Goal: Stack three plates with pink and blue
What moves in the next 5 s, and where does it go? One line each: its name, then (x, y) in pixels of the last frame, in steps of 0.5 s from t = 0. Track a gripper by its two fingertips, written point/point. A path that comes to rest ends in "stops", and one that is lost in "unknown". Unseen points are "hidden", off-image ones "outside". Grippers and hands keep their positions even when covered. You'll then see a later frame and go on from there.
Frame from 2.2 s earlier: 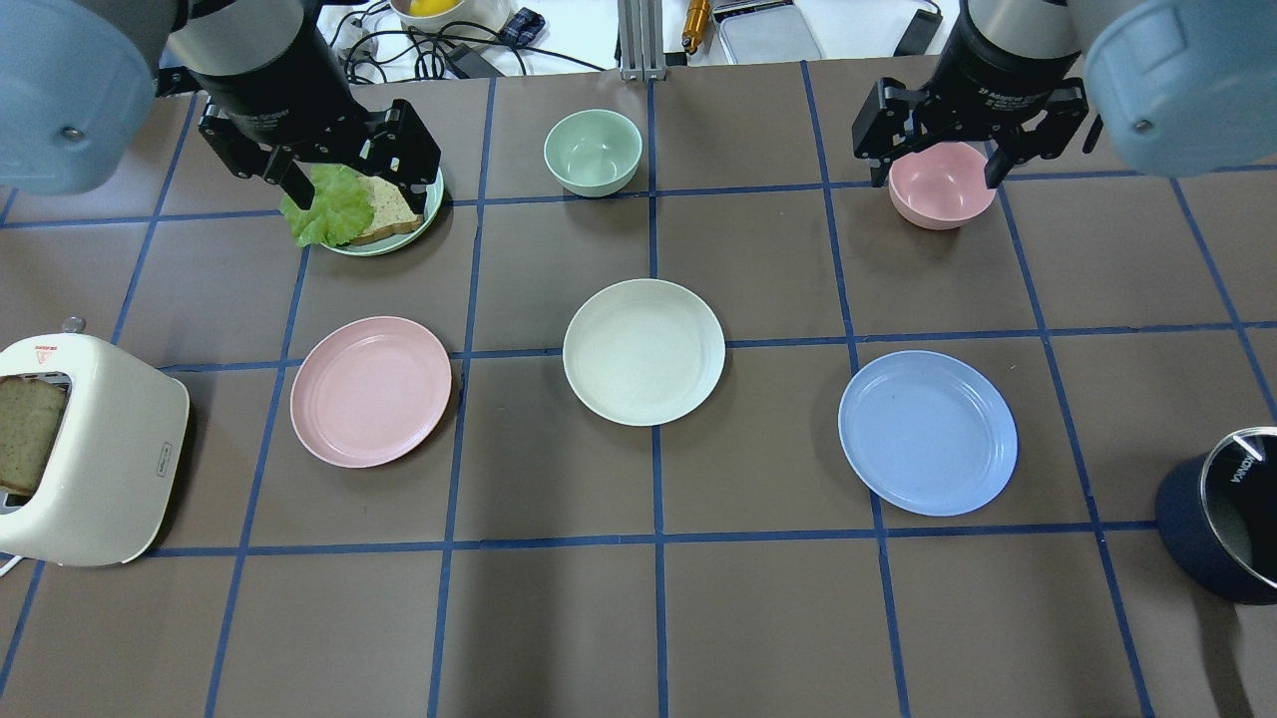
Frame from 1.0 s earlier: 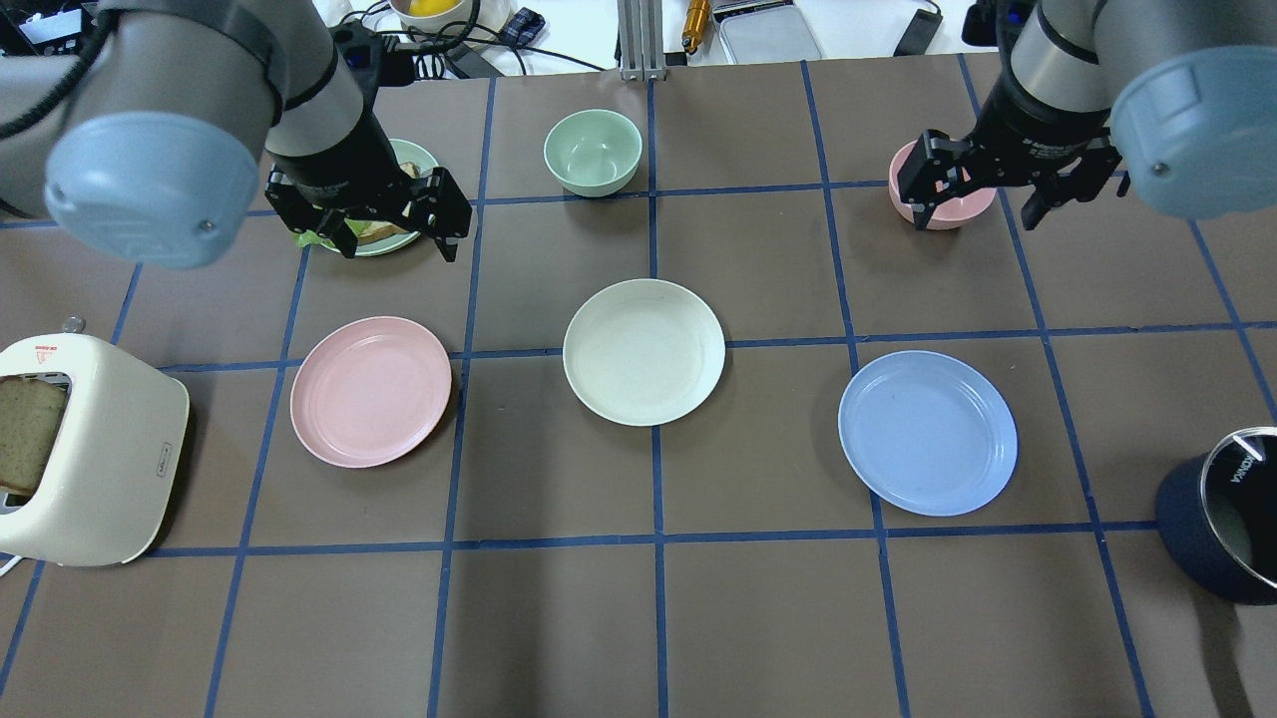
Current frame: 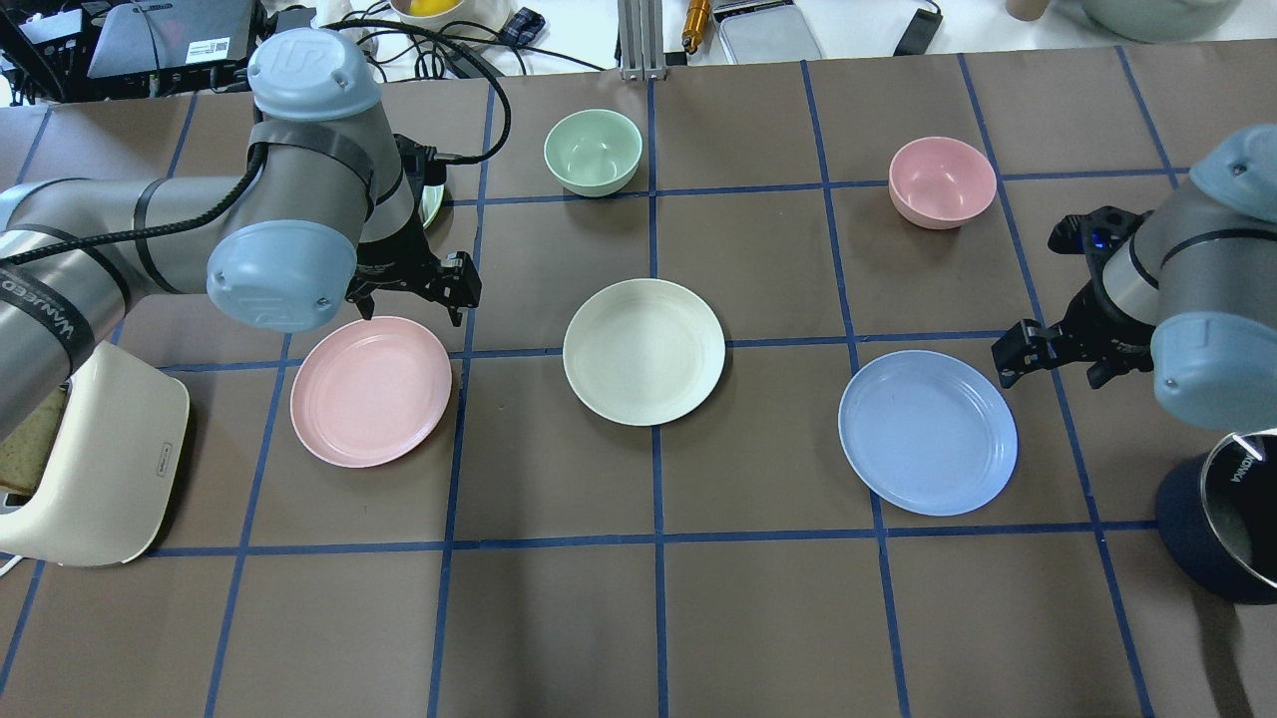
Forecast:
pink plate: (371, 391) (371, 391) (371, 390) (370, 388) (367, 385) (352, 372) (356, 329) (380, 278) (439, 254) (530, 273) (590, 303)
blue plate: (928, 433) (928, 433) (928, 433) (929, 433) (929, 429) (929, 415) (942, 400) (955, 381) stops
robot's left gripper: (381, 322)/(458, 326) (402, 339)/(469, 337) (419, 367)/(476, 365) (436, 381)/(467, 381) (443, 382)/(449, 382) (425, 371)/(429, 371) (430, 328)/(434, 328) (476, 272)/(480, 273) (547, 251)/(551, 251) (619, 263)/(623, 263) (673, 297)/(676, 297)
robot's right gripper: (1000, 394)/(1079, 394) (987, 405)/(1055, 404) (982, 408)/(1038, 409) (988, 414)/(1031, 416) (1000, 416)/(1027, 418) (1008, 418)/(1012, 418) (1028, 394)/(1031, 394) (1040, 378)/(1043, 378) stops

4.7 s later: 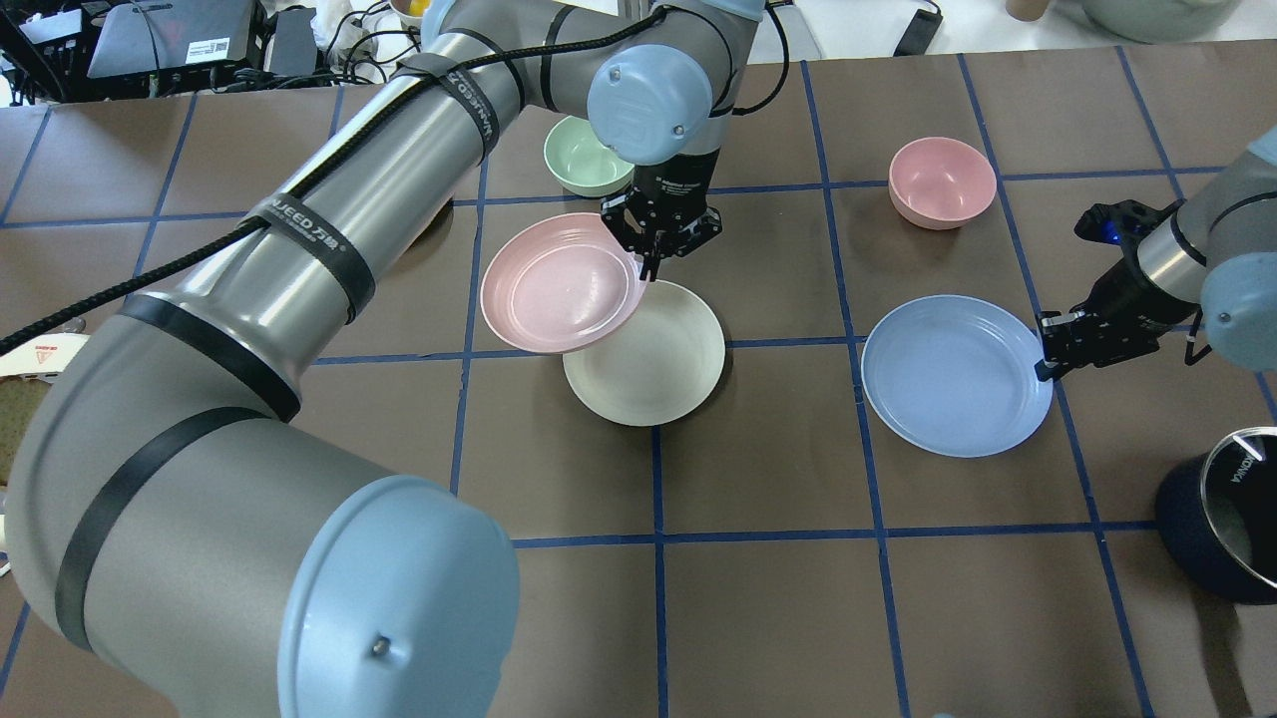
pink plate: (563, 283) (600, 311) (620, 330) (633, 336) (645, 340) stops
blue plate: (958, 375) (957, 375) (956, 377) (956, 377) (956, 377) (954, 375) (952, 374) (950, 372) (934, 361) (887, 349) (784, 324)
robot's left gripper: (642, 275)/(646, 275) (683, 306)/(687, 306) (700, 330)/(703, 330) (707, 333)/(710, 333) (717, 325)/(720, 325) (715, 325)/(718, 325) (708, 326)/(714, 326) (687, 312)/(744, 313) (653, 247)/(731, 251) (576, 179)/(668, 191) (459, 140)/(562, 158)
robot's right gripper: (1040, 374)/(1044, 374) (1040, 375)/(1043, 375) (1039, 376)/(1042, 376) (1040, 374)/(1043, 375) (1040, 374)/(1043, 375) (1039, 374)/(1042, 374) (1037, 374)/(1040, 374) (1036, 373)/(1039, 374) (1022, 367)/(1025, 367) (979, 349)/(982, 350) (870, 328)/(873, 328)

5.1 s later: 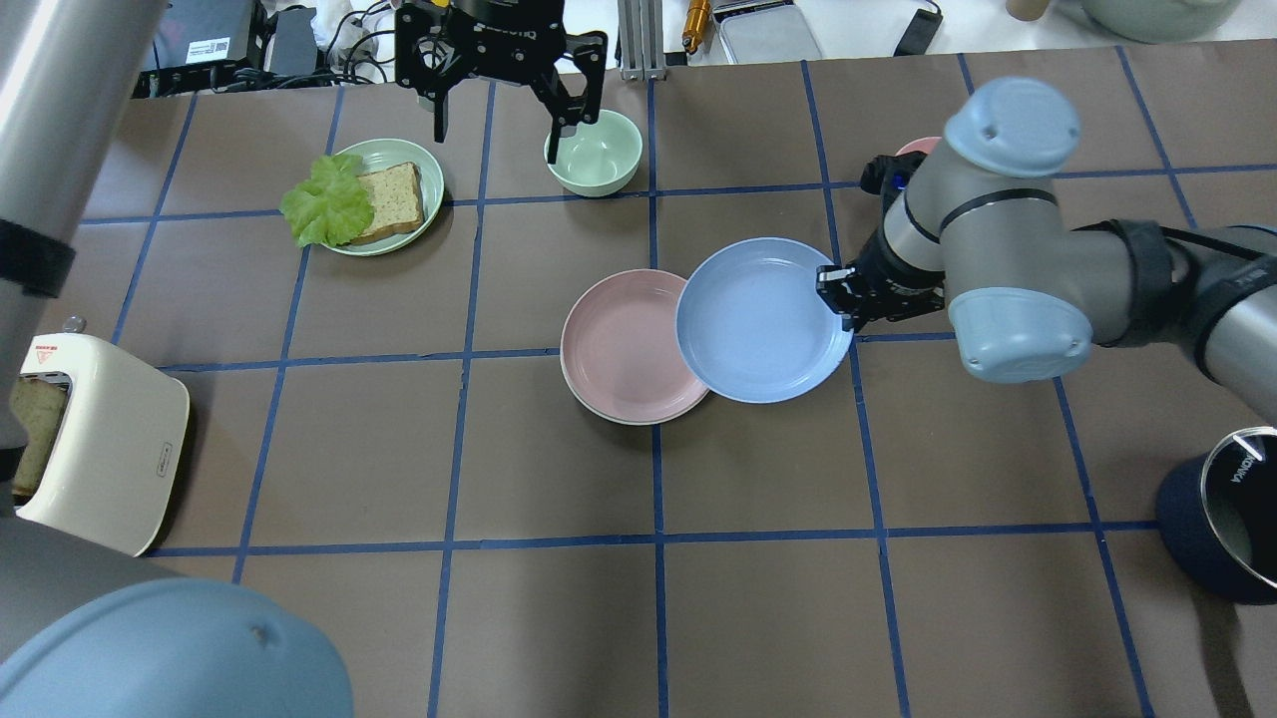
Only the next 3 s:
blue plate: (764, 319) (684, 312) (654, 333) (642, 345) stops
robot's left gripper: (445, 139)/(548, 158) (377, 161)/(470, 177) (333, 204)/(417, 214) (330, 258)/(411, 265) (329, 296)/(409, 301) (356, 305)/(437, 305) (373, 314)/(464, 311)
robot's right gripper: (850, 323)/(853, 323) (765, 316)/(768, 317) (735, 324)/(741, 325) (722, 296)/(773, 306) (768, 230)/(851, 231) (869, 216)/(970, 211) (884, 213)/(988, 207)

